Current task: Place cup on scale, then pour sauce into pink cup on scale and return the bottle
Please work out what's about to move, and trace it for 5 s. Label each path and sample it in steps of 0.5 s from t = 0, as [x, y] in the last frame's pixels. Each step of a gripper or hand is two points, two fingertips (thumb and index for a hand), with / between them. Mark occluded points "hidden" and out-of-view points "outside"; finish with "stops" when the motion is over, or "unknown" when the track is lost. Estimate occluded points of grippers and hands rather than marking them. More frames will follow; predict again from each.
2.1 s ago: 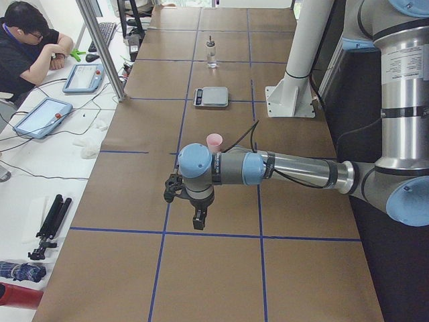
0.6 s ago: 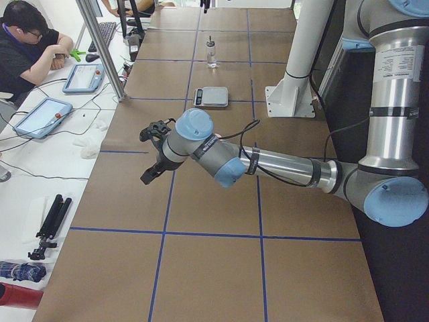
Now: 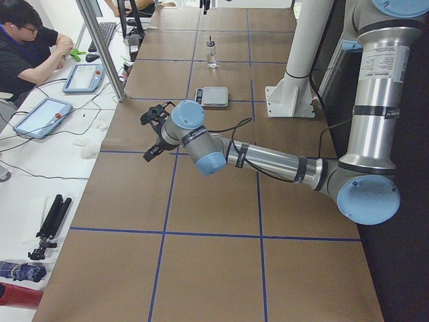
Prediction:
pink cup: hidden hidden hidden [214, 145] [214, 143] [214, 142] [214, 133] [215, 112] [216, 91] [216, 85] [214, 87]
human hand (seated person) on the left: [69, 44]/[72, 47] [53, 43]/[53, 45] [37, 42]/[35, 43] [24, 41]/[20, 41] [25, 39]/[21, 39] [26, 37]/[22, 37] [25, 34]/[21, 33] [18, 22]/[17, 19] [11, 10]/[13, 5] outside outside
human hand (seated person) on the right: [56, 64]/[58, 68] [54, 65]/[57, 69] [52, 65]/[55, 70] [51, 66]/[54, 70] [51, 65]/[53, 69] [50, 64]/[53, 68] [49, 59]/[51, 64] [44, 40]/[46, 45] [38, 21]/[40, 26] outside outside
robot's left gripper: [150, 158]/[167, 144] [179, 141]/[188, 125] [197, 143]/[200, 133] [207, 149]/[208, 140] [212, 151]/[213, 142] [214, 149]/[214, 146] [213, 137]/[213, 136] [211, 102]/[211, 102] [217, 86]/[217, 86] stops

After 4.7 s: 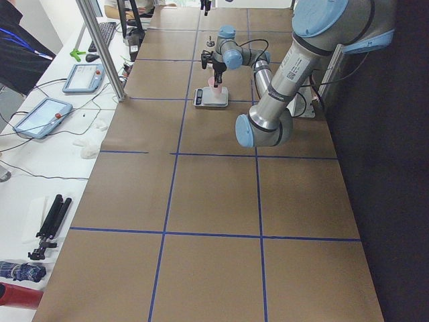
robot's left gripper: [216, 87]/[216, 87] [213, 89]/[213, 88] [212, 90]/[212, 89] [212, 91]/[212, 83] [203, 99]/[208, 88] [182, 127]/[191, 115] [171, 180]/[181, 163] [175, 223]/[186, 201] [187, 230]/[196, 207] stops
robot's right gripper: [206, 17]/[203, 11] [206, 17]/[203, 11] [206, 17]/[203, 11] [206, 17]/[203, 11] [206, 16]/[203, 12] [209, 19]/[208, 17] [215, 24]/[215, 22] [224, 34]/[224, 29] [228, 44]/[228, 39] [224, 55]/[224, 49] [222, 58]/[221, 52]

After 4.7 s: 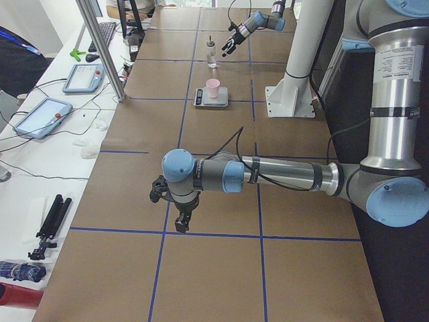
clear glass sauce bottle: [211, 54] [211, 54] [211, 54] [211, 54] [211, 54] [211, 54] [211, 53] [210, 51] [210, 49] [208, 47] [203, 46]
robot's left gripper: [187, 228]/[196, 206] [187, 228]/[196, 206] [187, 228]/[196, 206] [187, 228]/[196, 206] [187, 228]/[196, 205] [187, 228]/[196, 205] [187, 228]/[196, 205] [187, 228]/[196, 205] [187, 229]/[196, 206] [194, 236]/[200, 212] [197, 238]/[202, 213]
robot's right gripper: [223, 57]/[223, 51] [221, 60]/[221, 54] [219, 62]/[219, 55] [217, 61]/[216, 53] [214, 59]/[213, 52] [211, 58]/[211, 51] [208, 60]/[209, 52] [207, 59]/[208, 52] [206, 54]/[206, 49] [204, 52]/[204, 46] [199, 53]/[198, 46]

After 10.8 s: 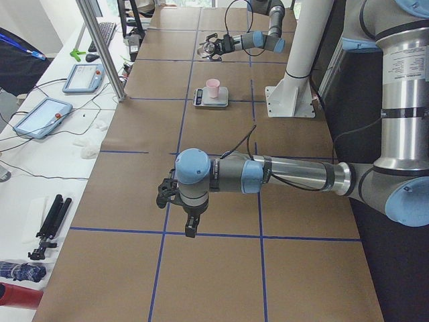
clear glass sauce bottle: [206, 50] [208, 49] [210, 49] [212, 49] [213, 50] [214, 50] [215, 51] stops
robot's right gripper: [202, 57]/[200, 46] [204, 58]/[203, 50] [208, 55]/[207, 48] [209, 54]/[209, 48] [208, 53]/[209, 48] [210, 55]/[211, 50] stops

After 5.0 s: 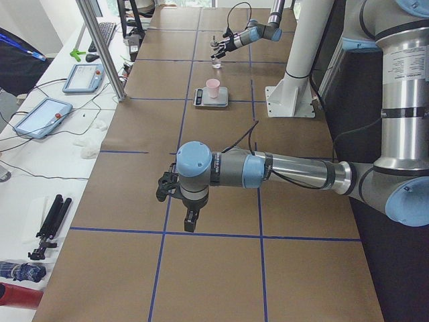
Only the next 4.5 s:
robot's right gripper: [212, 58]/[213, 50] [213, 59]/[215, 51] [223, 67]/[223, 58] [228, 62]/[228, 53] [228, 50]/[226, 42] [222, 36]/[220, 29] [221, 13]/[219, 8] [211, 8]/[209, 3] [210, 1]/outside [214, 2]/outside

